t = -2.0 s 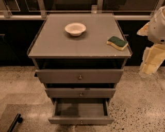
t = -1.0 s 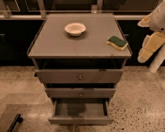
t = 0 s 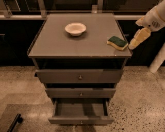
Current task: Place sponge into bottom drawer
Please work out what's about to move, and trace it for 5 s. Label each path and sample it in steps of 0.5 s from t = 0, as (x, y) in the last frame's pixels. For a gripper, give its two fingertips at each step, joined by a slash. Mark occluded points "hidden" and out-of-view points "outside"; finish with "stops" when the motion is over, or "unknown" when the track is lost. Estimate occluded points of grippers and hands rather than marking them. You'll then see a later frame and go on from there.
green and yellow sponge: (117, 43) (117, 43) (117, 43) (117, 43) (117, 43) (116, 44) (116, 44) (115, 44) (117, 44) (119, 47) (119, 51)
robot gripper: (130, 48)/(136, 23) (127, 50)/(133, 28) (126, 51)/(133, 29) (123, 52)/(129, 32) (119, 53)/(125, 36) (118, 51)/(122, 39) (118, 50)/(122, 41) (118, 49)/(121, 41) (121, 51)/(123, 42) (123, 54)/(125, 44) (122, 58)/(124, 48)

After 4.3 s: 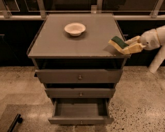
green and yellow sponge: (119, 45) (119, 49) (118, 53) (119, 61) (122, 79) (121, 90) (121, 94) (120, 96) (113, 101) (110, 103) (108, 104)
robot gripper: (123, 52)/(125, 43) (122, 56)/(124, 47) (122, 61)/(124, 51) (122, 69)/(124, 60) (125, 87)/(127, 79) (124, 97)/(127, 91) (123, 101)/(127, 95) (123, 102)/(126, 97) (117, 105)/(120, 103) (113, 107)/(116, 105) (112, 108)/(114, 106)

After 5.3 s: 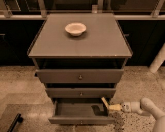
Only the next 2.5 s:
green and yellow sponge: (106, 104) (104, 104) (102, 105) (101, 107) stops
robot gripper: (109, 107)/(111, 106) (105, 107)/(107, 105) (103, 107)/(104, 106) (101, 108)/(103, 107) stops

